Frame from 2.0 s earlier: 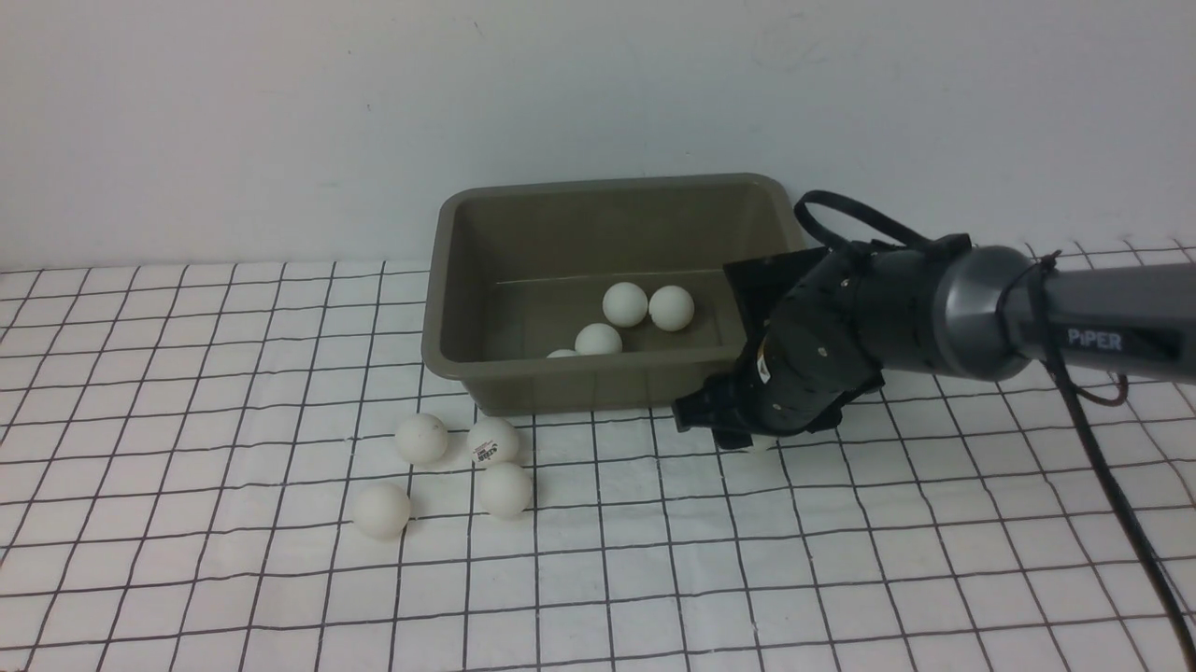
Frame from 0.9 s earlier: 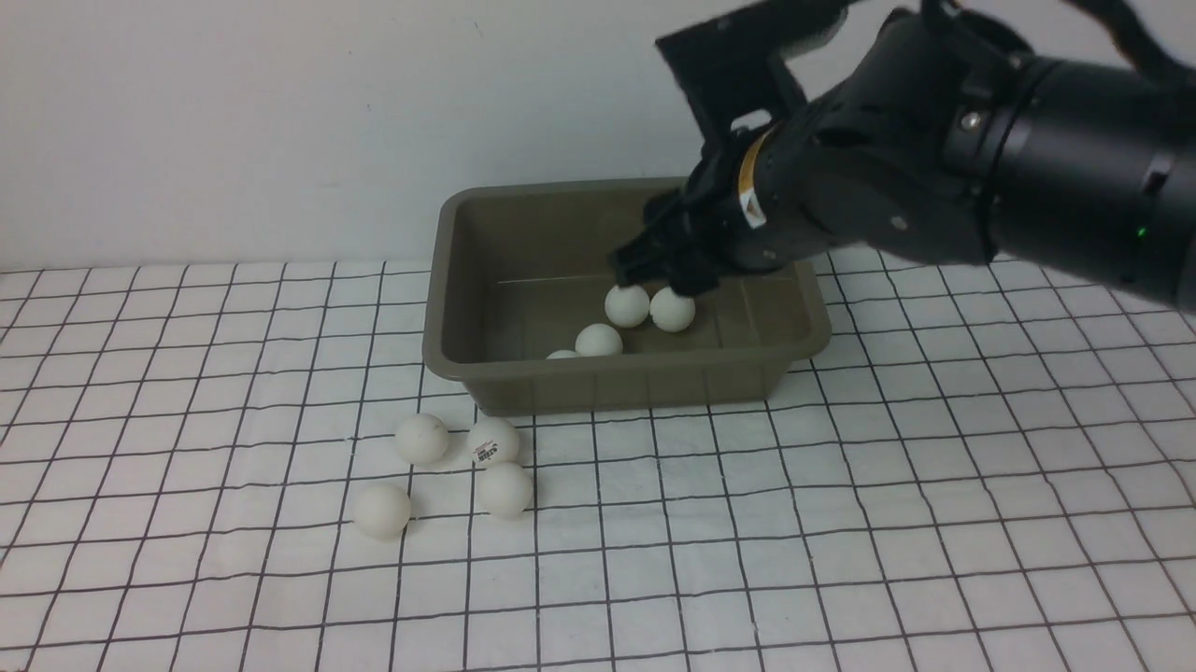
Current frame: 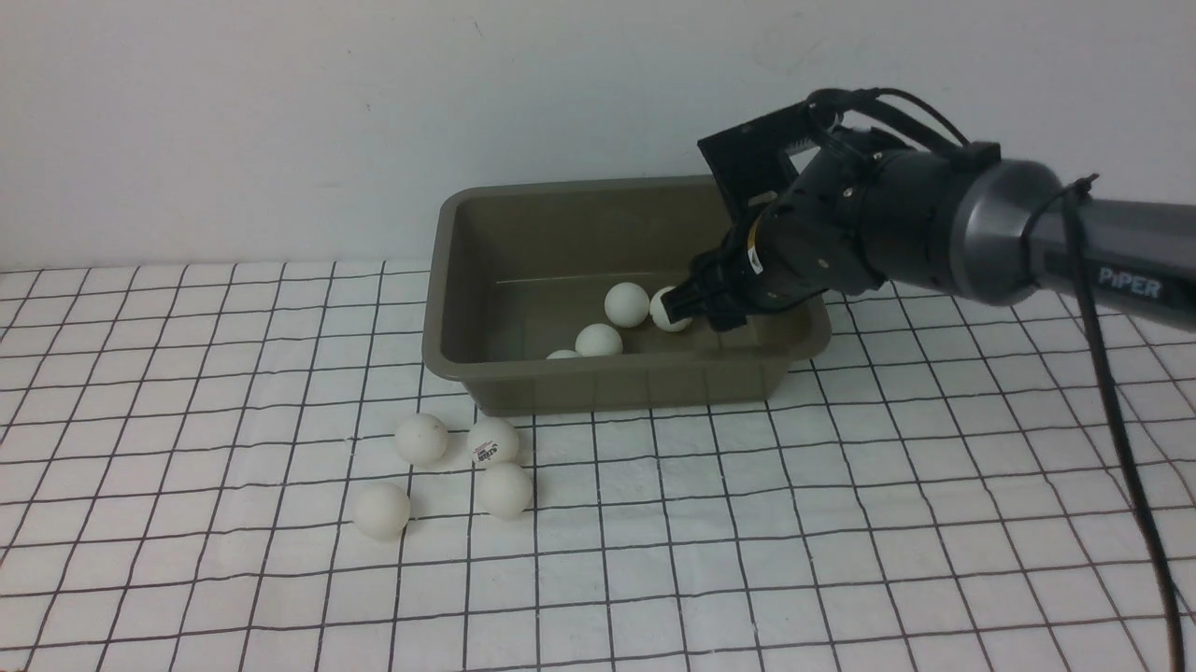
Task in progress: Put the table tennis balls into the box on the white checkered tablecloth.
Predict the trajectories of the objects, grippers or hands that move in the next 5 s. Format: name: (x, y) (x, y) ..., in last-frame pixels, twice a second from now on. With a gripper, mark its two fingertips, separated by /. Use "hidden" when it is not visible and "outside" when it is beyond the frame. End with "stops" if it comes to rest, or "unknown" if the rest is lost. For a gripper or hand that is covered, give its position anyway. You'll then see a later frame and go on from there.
white table tennis ball: hidden hidden hidden (663, 366) (637, 364) (639, 366) (643, 364) (648, 364) stops
robot's left gripper: outside outside outside outside (7, 585)/(7, 585) outside outside outside (306, 518)/(316, 524) (354, 442)/(422, 487) (354, 473)/(420, 515)
robot's right gripper: (718, 298)/(764, 279) (703, 308)/(756, 286) (790, 67)/(800, 63) outside outside outside outside stops

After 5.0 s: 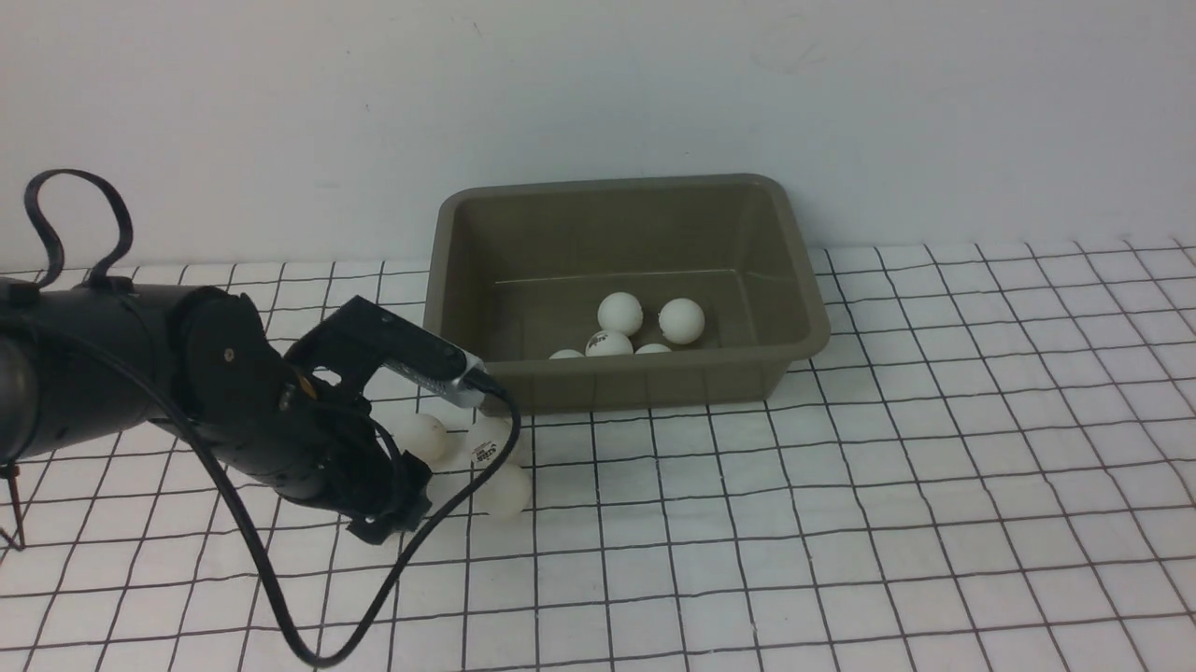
white table tennis ball: hidden hidden hidden hidden hidden hidden (546, 315) (544, 283) (564, 276) (592, 278) (605, 280)
robot's left gripper: (354, 473)/(420, 515) (332, 470)/(398, 508) (340, 498)/(404, 534) (356, 500)/(395, 522) (332, 389)/(376, 418) (463, 273)/(501, 298) (523, 269)/(566, 298) (351, 186)/(405, 212) (311, 392)/(353, 422) (370, 400)/(410, 426) (393, 405)/(436, 427)

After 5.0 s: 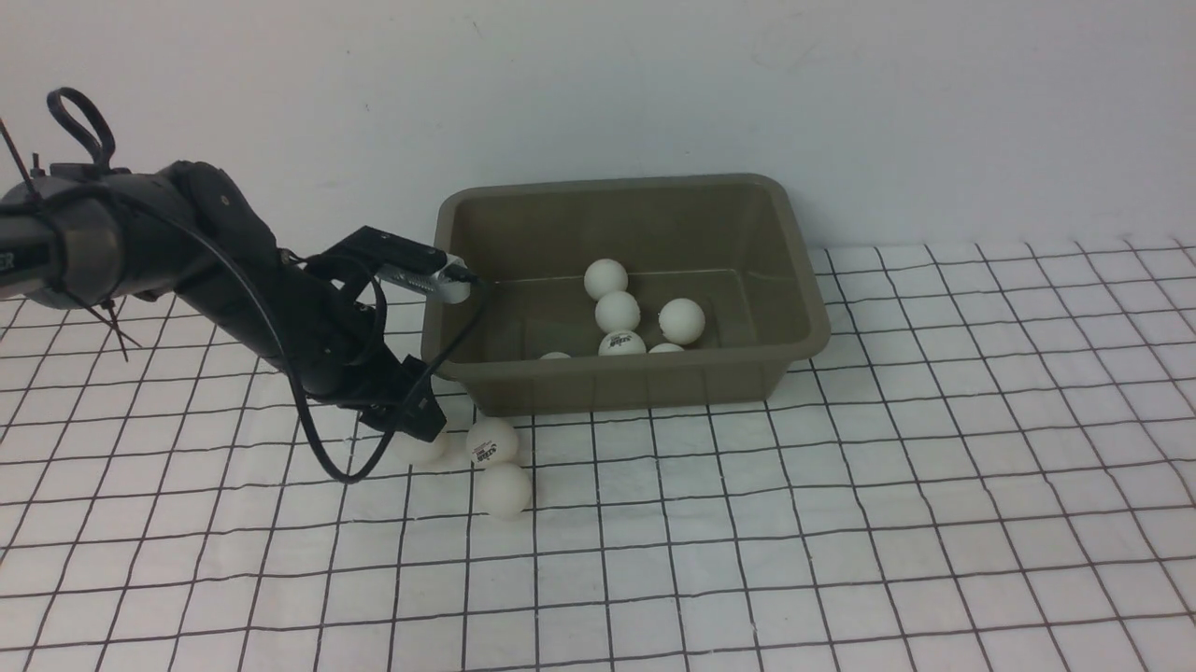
white table tennis ball: (605, 280) (611, 280) (615, 280) (630, 280) (662, 278) (682, 277) (663, 278) (654, 278) (647, 278) (661, 278) (663, 278)
white table tennis ball: (421, 439) hidden hidden hidden (561, 312) (585, 282) (596, 282) (591, 282) (581, 282) stops
robot's left gripper: (393, 405)/(436, 427) (403, 428)/(446, 449) (358, 450)/(391, 465) (386, 269)/(425, 288) (533, 256)/(574, 280) (446, 224)/(497, 245) (420, 458)/(472, 484) (471, 468)/(520, 492) (488, 478)/(534, 503) (500, 483)/(545, 507) (485, 514)/(523, 536)

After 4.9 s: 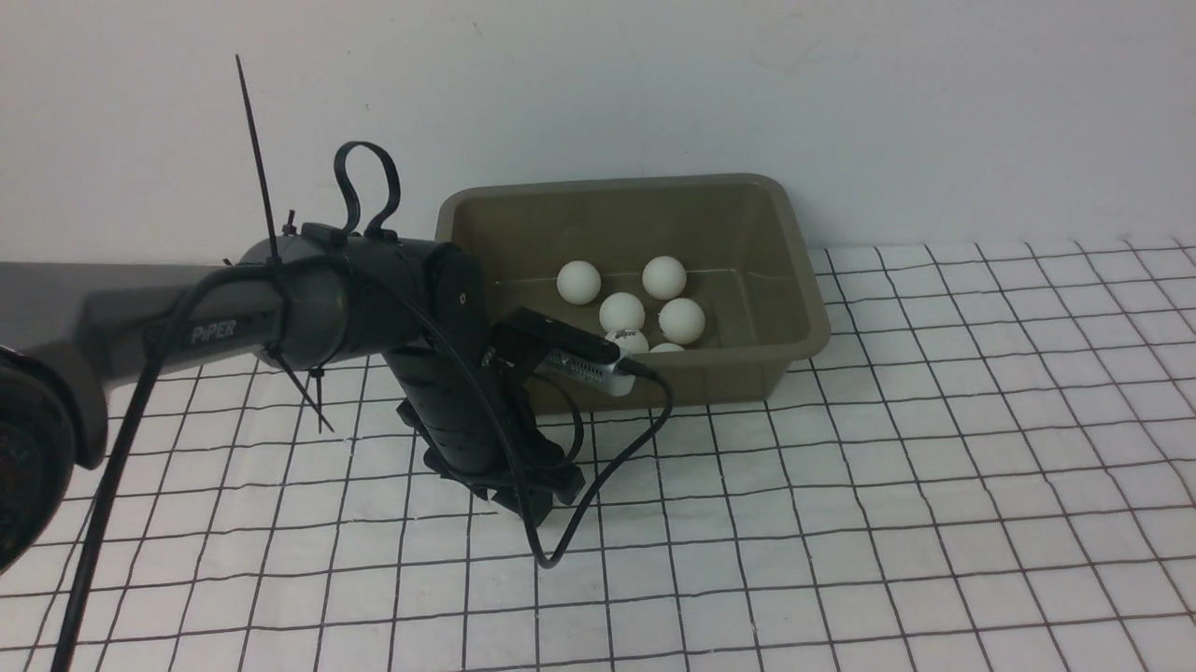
white table tennis ball: hidden hidden hidden (537, 303) (504, 278) stops
robot's left gripper: (496, 505)/(534, 525) (499, 305)/(540, 331) (533, 276)/(574, 308) (471, 211)/(518, 244) (401, 402)/(439, 428) (445, 444)/(491, 455) (466, 446)/(525, 459) (477, 438)/(536, 448) (489, 441)/(546, 449) (499, 440)/(542, 443) (478, 467)/(522, 474)

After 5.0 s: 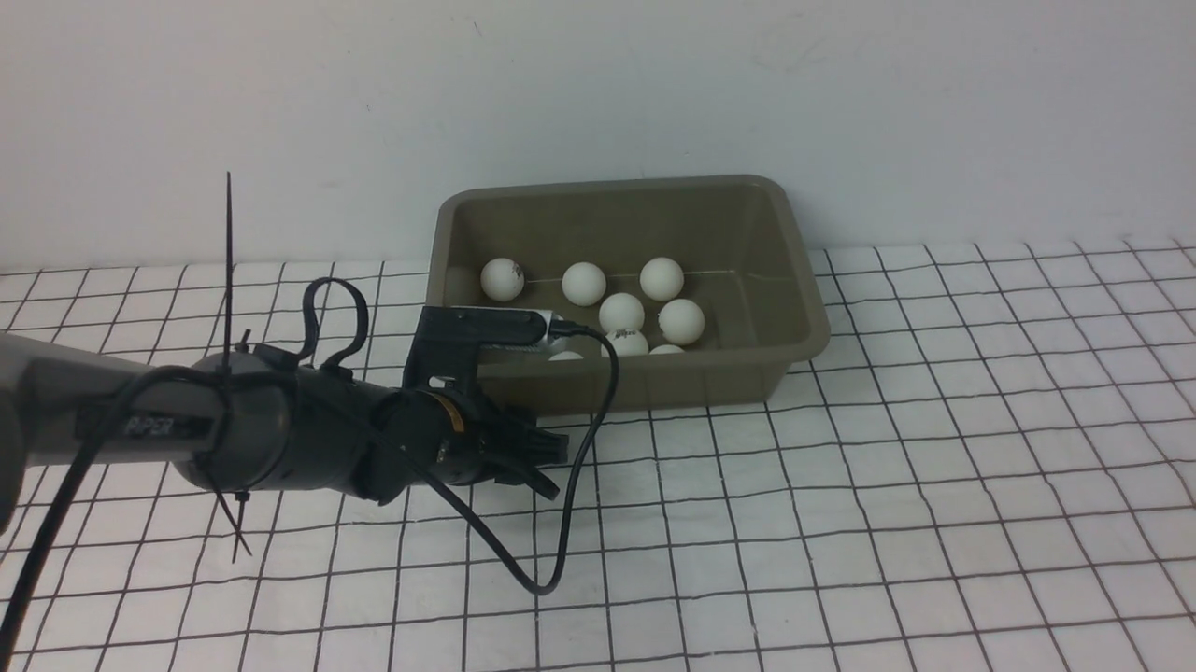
robot's left gripper: (475, 465)/(519, 472) (452, 472)/(500, 488) (483, 294)/(530, 311) (527, 270)/(569, 289) (523, 274)/(570, 299) outside (415, 25)/(415, 25) (341, 180)/(341, 180) (34, 498)/(34, 498) outside outside

